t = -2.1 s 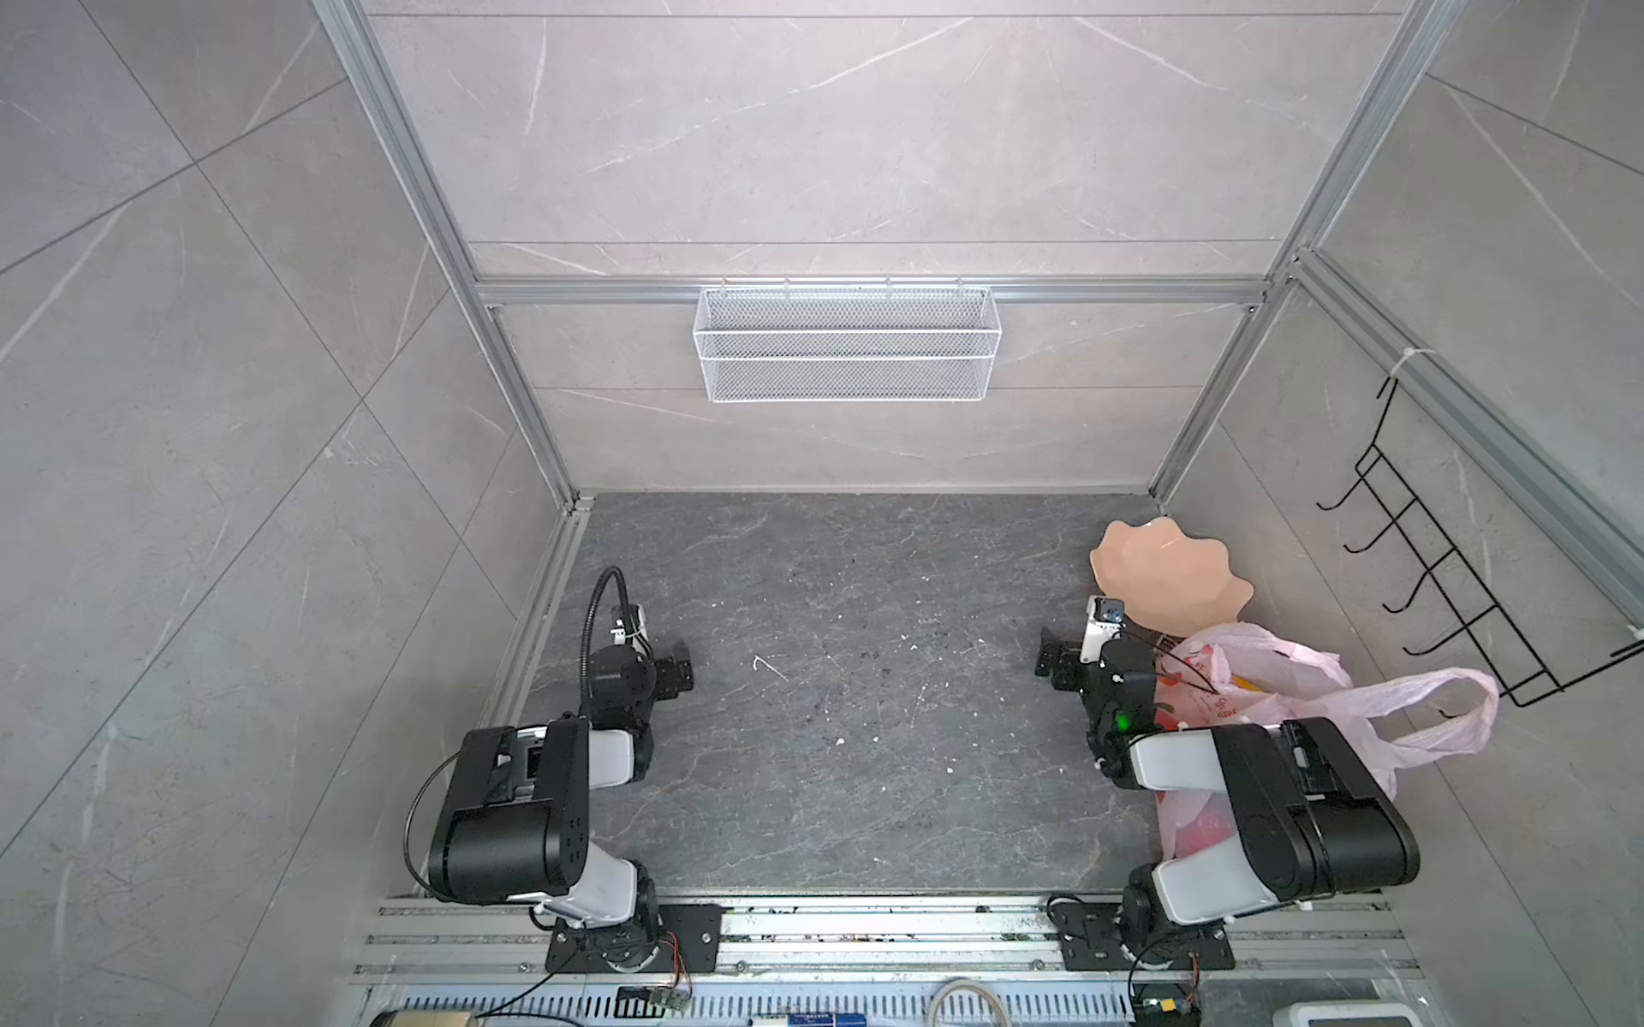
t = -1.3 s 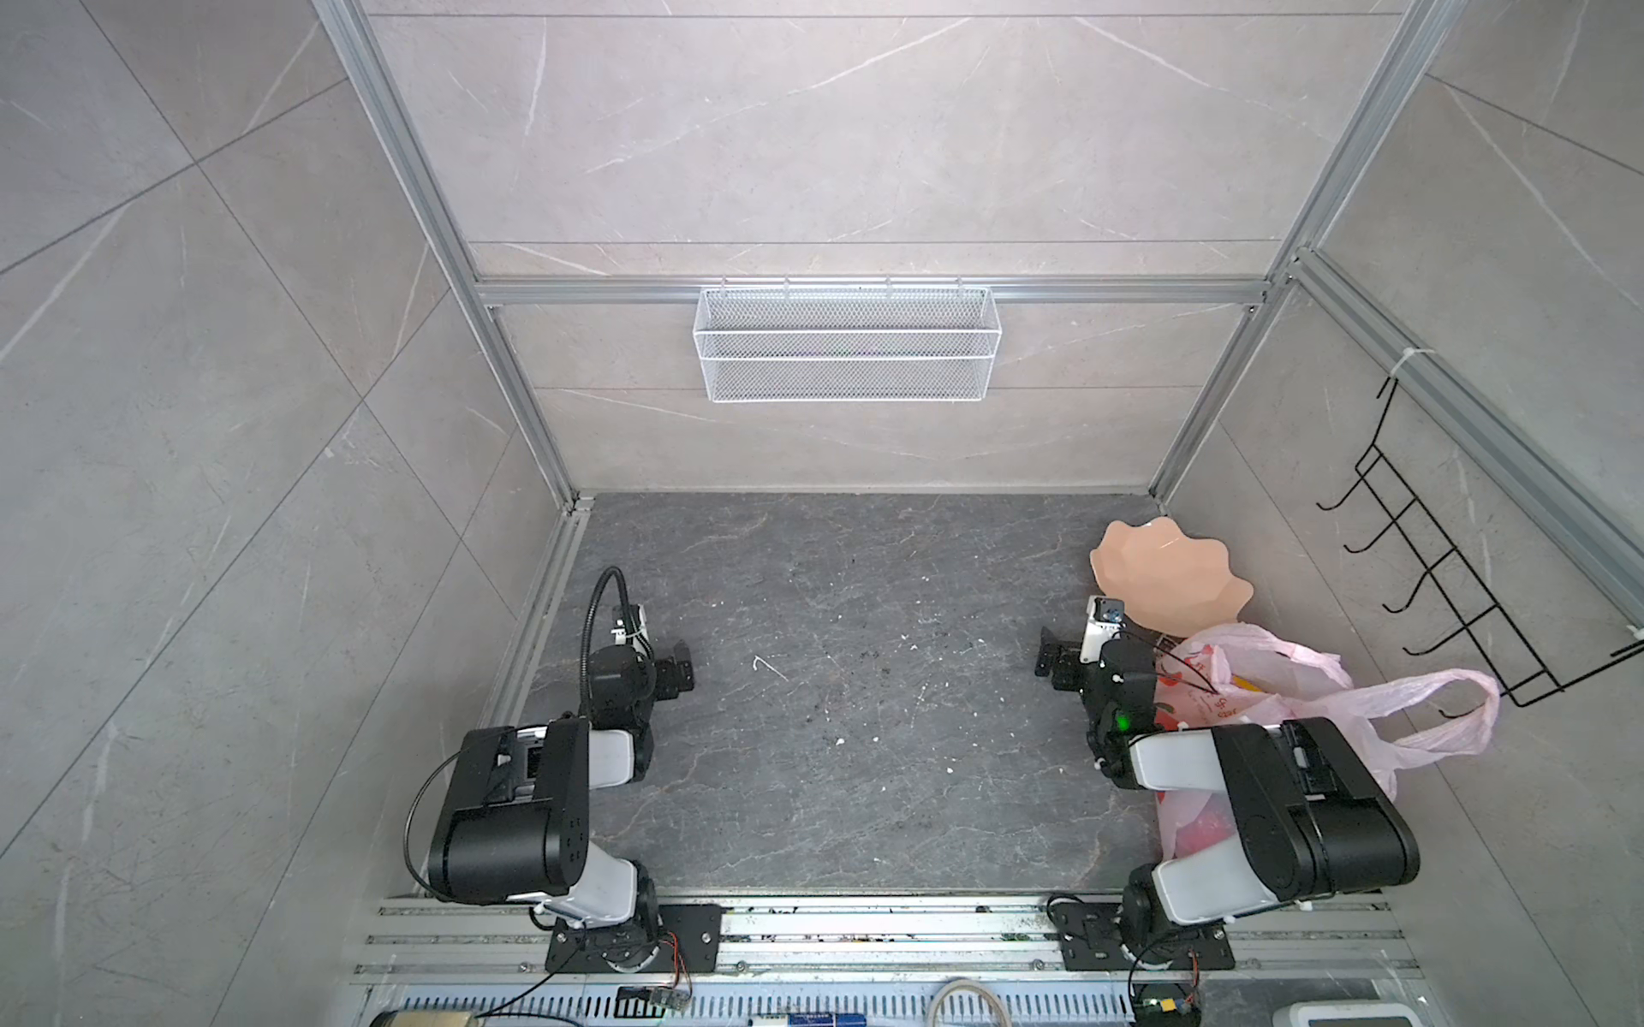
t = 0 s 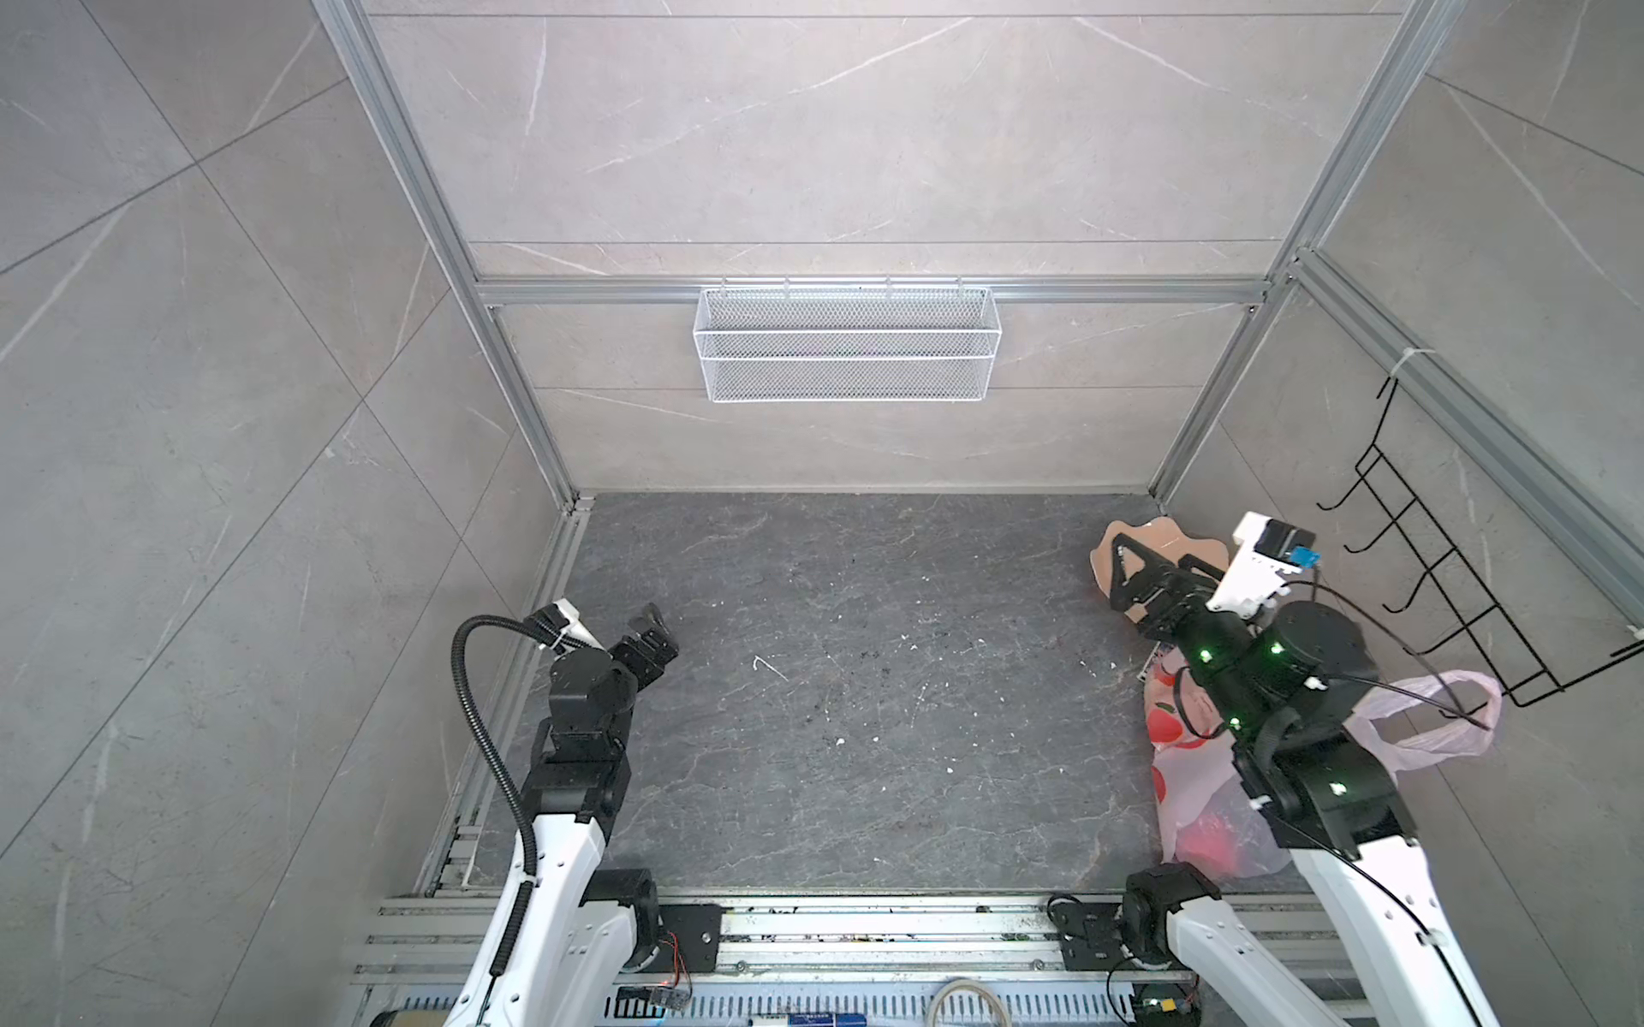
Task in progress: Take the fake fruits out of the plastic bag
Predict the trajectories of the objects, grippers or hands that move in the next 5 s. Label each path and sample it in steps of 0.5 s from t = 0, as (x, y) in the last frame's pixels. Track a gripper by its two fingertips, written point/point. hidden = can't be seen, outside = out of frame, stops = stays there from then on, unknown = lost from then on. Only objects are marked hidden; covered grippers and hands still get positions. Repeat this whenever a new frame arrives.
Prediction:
pink plastic bag with fruit print: (1259, 747) (1259, 747) (1259, 747) (1259, 747) (1252, 749) (1201, 748) (1059, 715) (927, 683) (845, 657) stops
yellow fake banana: hidden hidden hidden hidden hidden (1148, 679) (995, 666) hidden hidden (794, 639) (794, 639)
left gripper: (650, 606)/(676, 652) (683, 632)/(701, 670) (688, 648)/(706, 682) (689, 650)/(706, 683) (689, 650)/(706, 683) (689, 650)/(706, 683) (687, 650)/(705, 683) (683, 653)/(701, 687) (675, 645)/(693, 681) (663, 599)/(675, 642) (757, 595)/(746, 641)
right gripper: (1117, 537)/(1112, 603) (1207, 596)/(1189, 637) (1207, 615)/(1192, 644) (1224, 608)/(1211, 630) (1200, 622)/(1190, 639) (1099, 631)/(1093, 646) (893, 611)/(895, 629) (791, 605)/(803, 636) (764, 606)/(786, 656) (876, 612)/(897, 676) (930, 636)/(938, 700)

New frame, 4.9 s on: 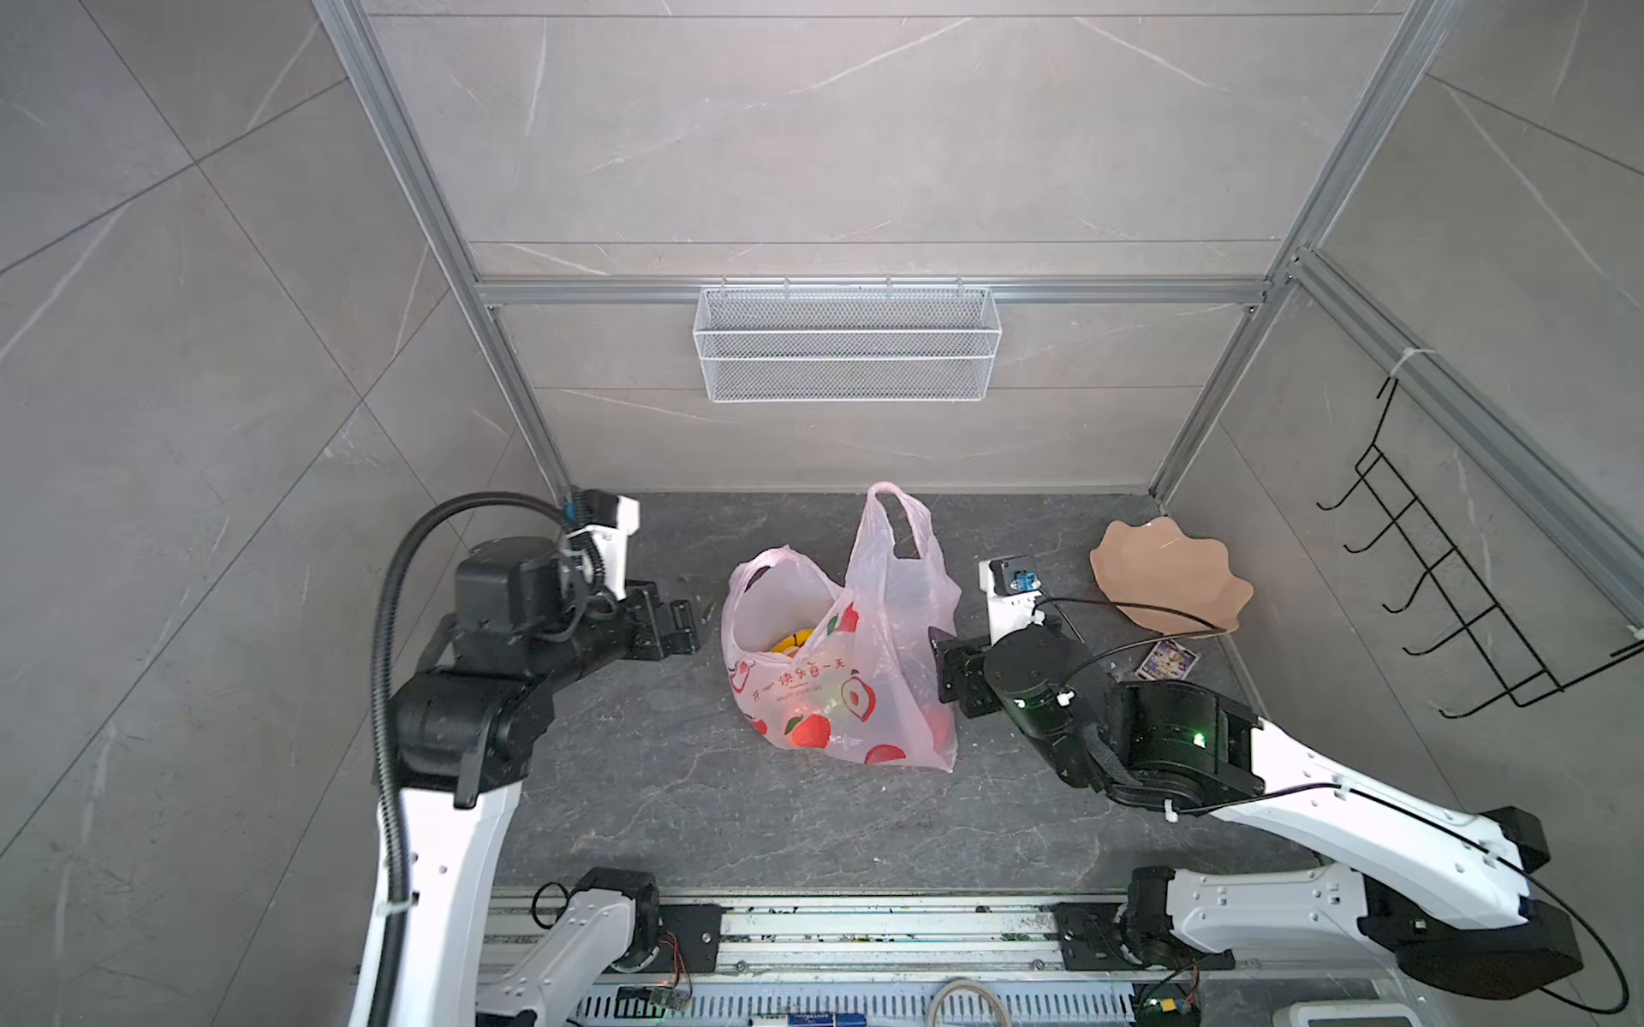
pink plastic bag with fruit print: (845, 657) (845, 657) (845, 657) (845, 657) (842, 654) (816, 623) (767, 578) (789, 643) stops
yellow fake banana: (794, 639) (794, 639) (794, 639) (794, 639) (794, 639) hidden (663, 573) hidden hidden hidden hidden
left gripper: (706, 601)/(704, 644) (771, 586)/(759, 631) (768, 576)/(757, 620) (765, 568)/(755, 611) (755, 565)/(746, 602) (682, 537)/(683, 550) (647, 567)/(652, 579) (672, 650)/(677, 660) (666, 689)/(672, 703) (655, 668)/(668, 698) (624, 652)/(641, 697)
right gripper: (930, 634)/(938, 698) (909, 610)/(915, 665) (881, 573)/(883, 617) (858, 543)/(859, 573) (858, 530)/(863, 547) (863, 488)/(867, 502) (899, 523)/(897, 539) (933, 622)/(932, 638) (935, 654)/(932, 672) stops

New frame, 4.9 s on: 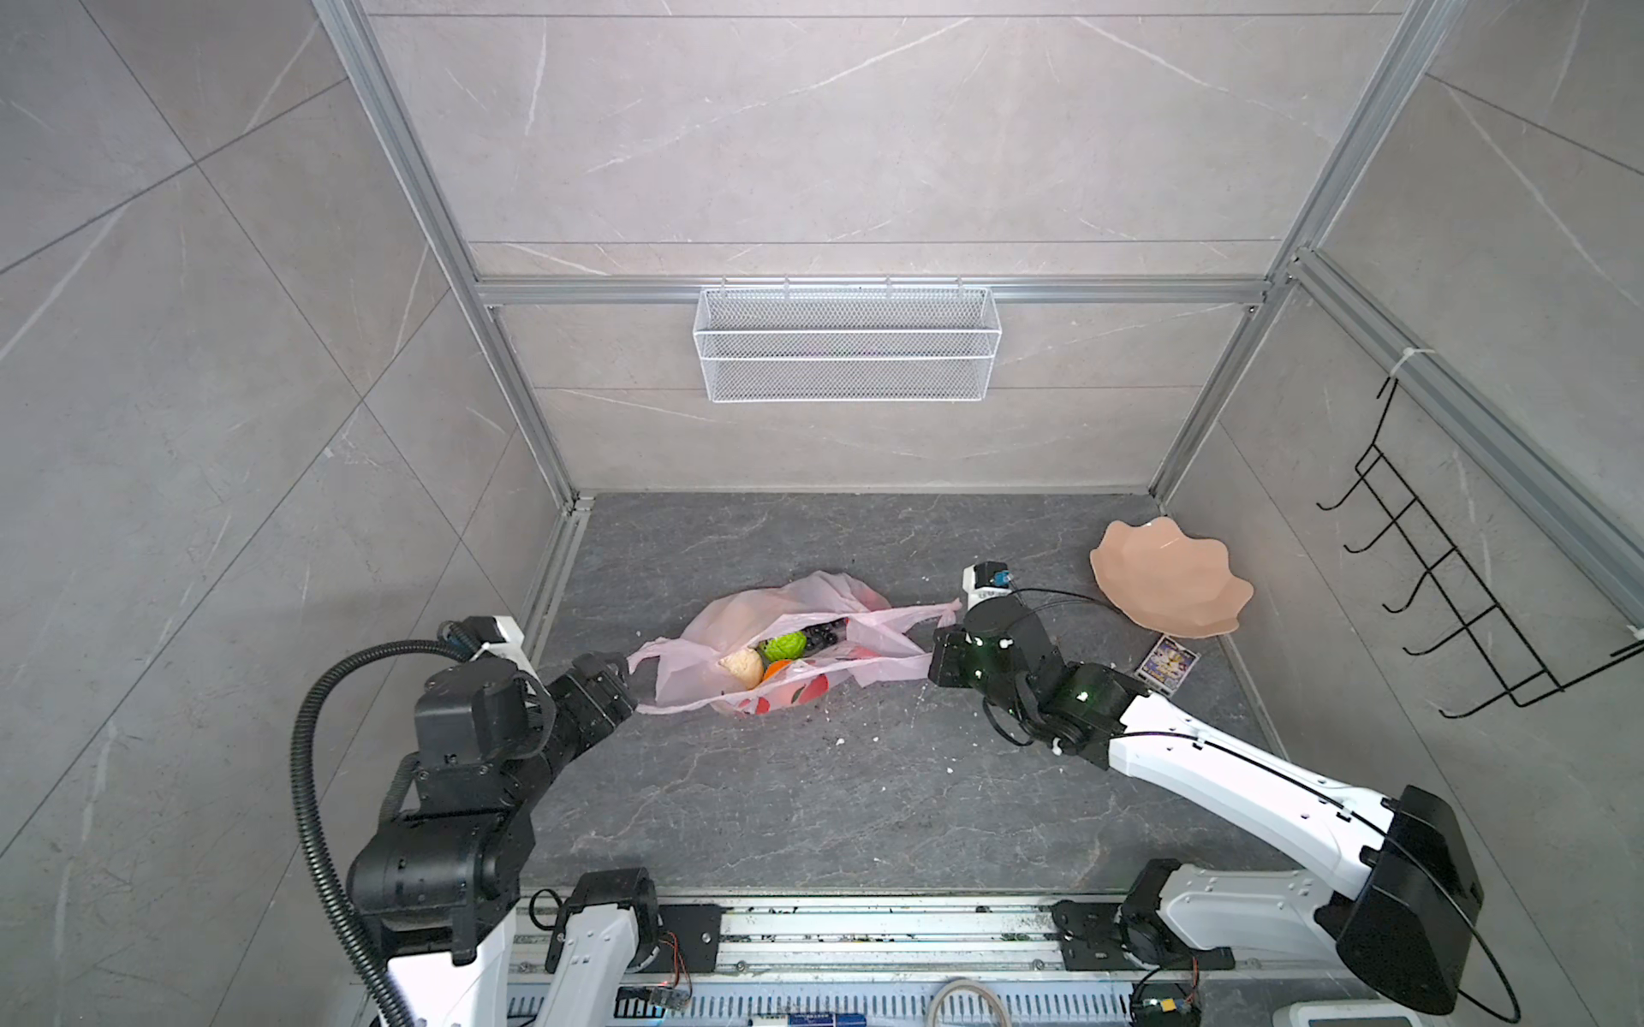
pink plastic bag with fruit print: (789, 647) (789, 647) (789, 647) (794, 652) (794, 659) (794, 657) (794, 652) (794, 648) (788, 653) (798, 645) (826, 641)
left gripper: (616, 657)/(634, 703) (655, 632)/(668, 673) (740, 644)/(750, 683) (753, 661)/(762, 687) (750, 668)/(757, 684) (737, 680)/(742, 690) (733, 678)/(739, 688) (730, 676)/(735, 686) (732, 679)/(737, 690) (732, 688)/(737, 698) (740, 692)/(744, 703)
right gripper: (935, 642)/(930, 662) (927, 644)/(925, 665) (925, 642)/(922, 662) (929, 653)/(927, 673) (938, 664)/(935, 683) (939, 661)/(934, 682) (928, 647)/(926, 678) (917, 634)/(919, 674) (826, 597)/(841, 634) (840, 576)/(850, 599) (901, 559)/(901, 573)

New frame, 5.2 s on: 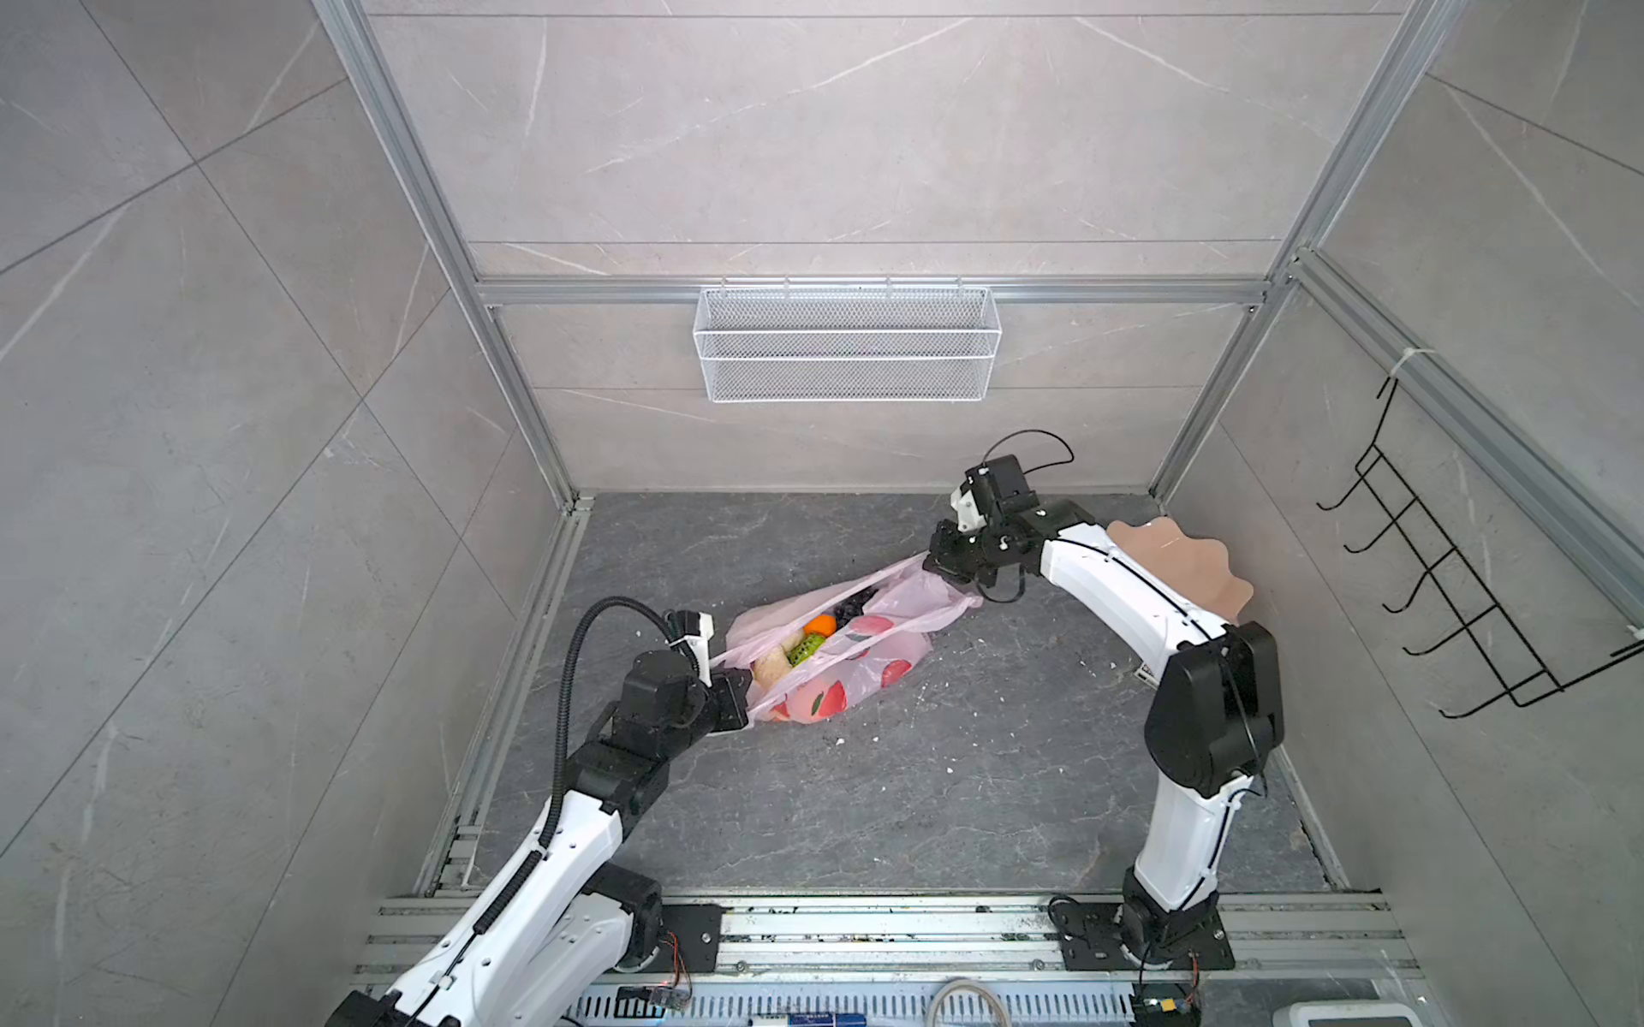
fake orange: (819, 624) (837, 621) (837, 621) (837, 621) (837, 624) (845, 629) stops
dark fake grapes: (853, 608) (871, 608) (871, 609) (871, 617) (868, 624) (889, 632) (884, 644) (884, 650) (885, 648) (895, 635) (896, 634)
yellow fake banana: hidden hidden hidden hidden hidden (753, 644) (776, 621) (781, 621) (781, 621) (760, 655) (773, 646)
left gripper: (748, 691)/(750, 703) (779, 655)/(779, 670) (784, 657)/(784, 673) (783, 661)/(783, 676) (776, 675)/(778, 688) (729, 657)/(732, 670) (768, 650)/(768, 665) (776, 651)/(776, 671) (775, 666)/(776, 684) (750, 676)/(753, 690) (767, 682)/(768, 695)
right gripper: (932, 552)/(930, 565) (906, 564)/(906, 581) (885, 558)/(891, 600) (836, 576)/(858, 618) (850, 583)/(860, 611) (961, 611)/(958, 626) (956, 619)/(956, 634) (940, 630)/(940, 648) (944, 631)/(944, 648) (971, 616)/(972, 630) (968, 607)/(972, 620)

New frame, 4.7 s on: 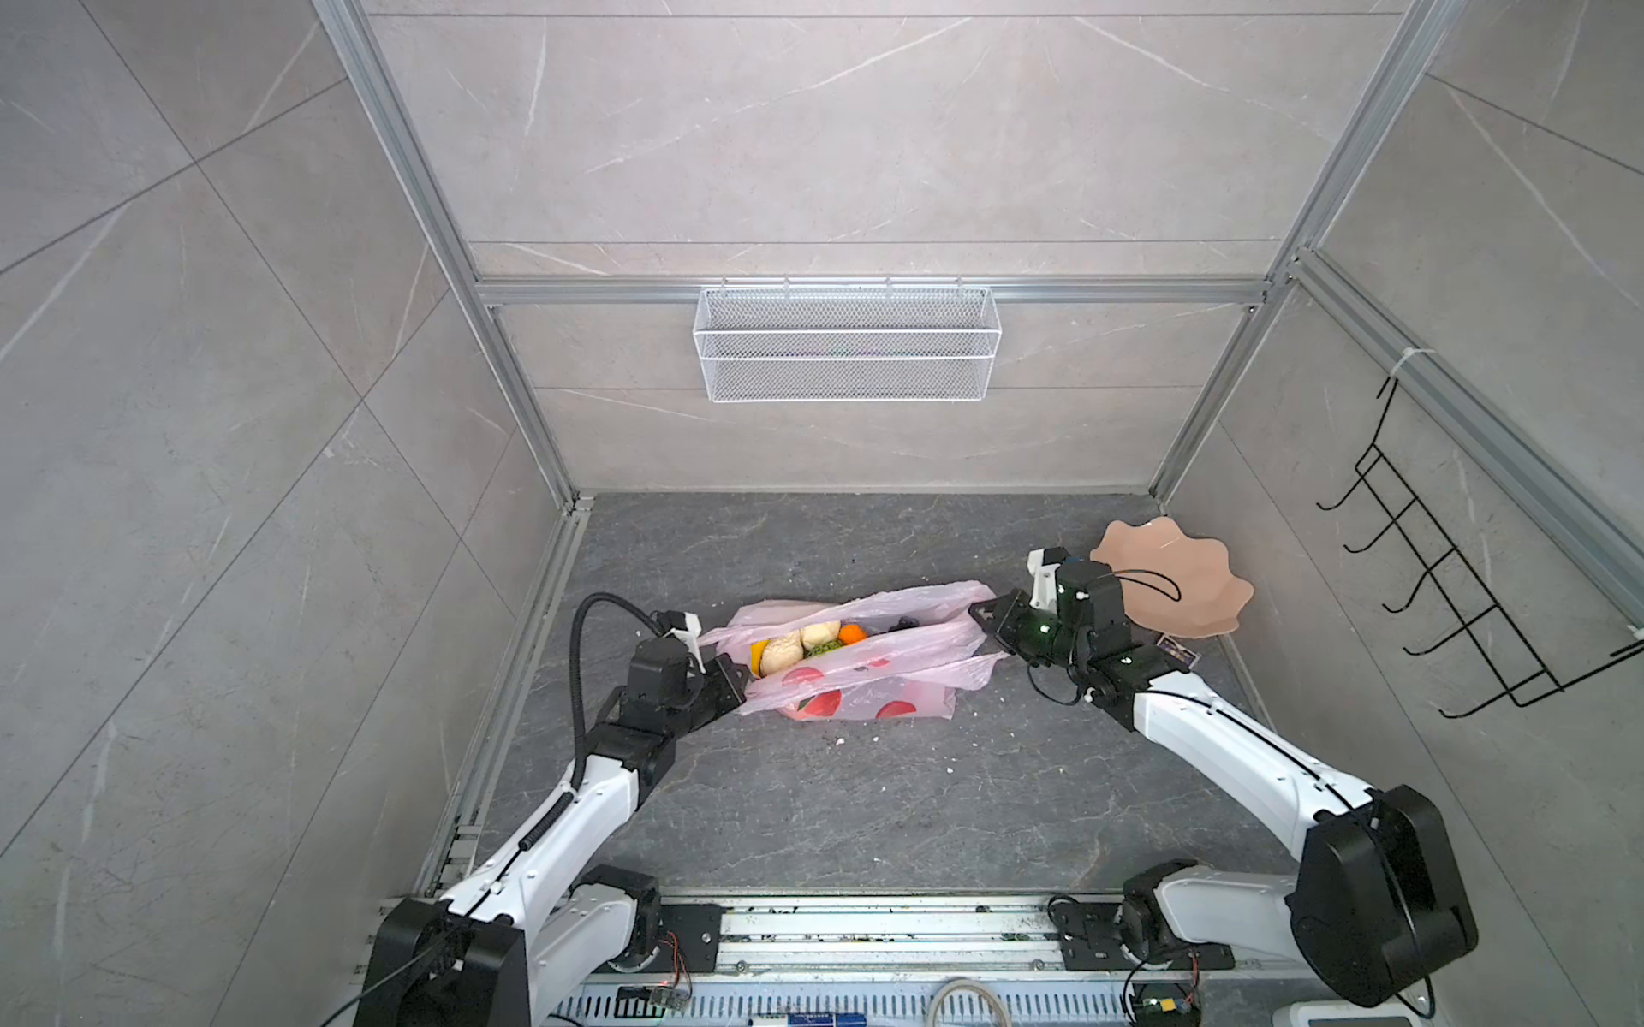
pink plastic bag with fruit print: (858, 652) (873, 646) (870, 649) (863, 655) (856, 660) (854, 659) (858, 657) (850, 661) (828, 663) stops
left gripper: (745, 678)/(748, 691) (781, 684)/(782, 697) (786, 690)/(786, 703) (779, 697)/(779, 710) (764, 697)/(764, 710) (755, 688)/(756, 707) (780, 674)/(778, 703) (770, 640)/(764, 663) (721, 617)/(724, 630) (739, 608)/(741, 621) (738, 628)/(741, 641)
right gripper: (974, 608)/(976, 621) (965, 606)/(970, 619) (925, 613)/(930, 636) (911, 627)/(913, 653) (938, 644)/(938, 660) (951, 649)/(956, 662) (962, 645)/(964, 658) (964, 651)/(967, 664) (961, 656)/(965, 669) (948, 653)/(955, 668) (936, 648)/(943, 671)

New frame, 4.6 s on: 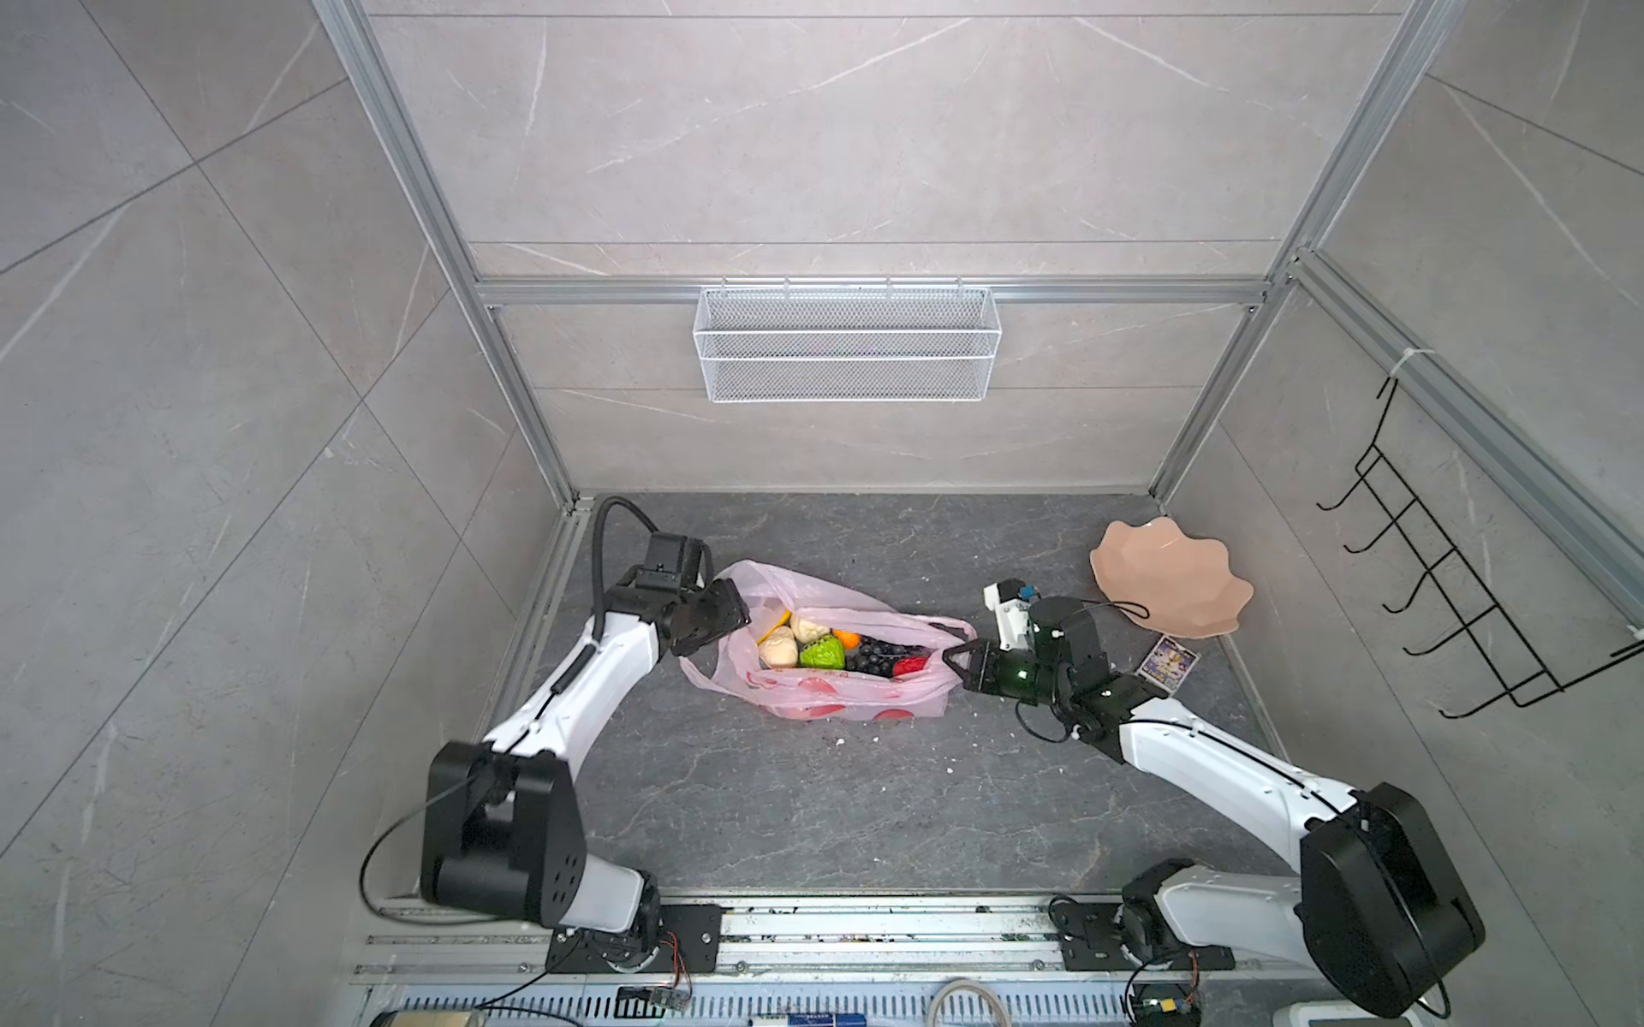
yellow fake banana: (773, 626) (767, 638) (761, 649) (755, 660) (755, 660) (755, 660) (752, 671) (749, 681) hidden hidden hidden
left gripper: (742, 606)/(745, 619) (737, 633)/(740, 646) (732, 661)/(735, 674) (727, 688)/(729, 701) (727, 689)/(729, 702) (727, 691)/(729, 703) (726, 695)/(728, 708) (725, 699)/(727, 712) (738, 697)/(741, 710) (754, 693)/(756, 706) (753, 696)/(756, 709)
right gripper: (945, 652)/(953, 668) (933, 647)/(941, 672) (921, 642)/(929, 676) (909, 637)/(917, 680) (885, 633)/(893, 668) (860, 629)/(868, 655) (885, 600)/(891, 622) (910, 571)/(913, 588) (911, 561)/(914, 588) (898, 581)/(906, 617) (909, 627)/(917, 655)

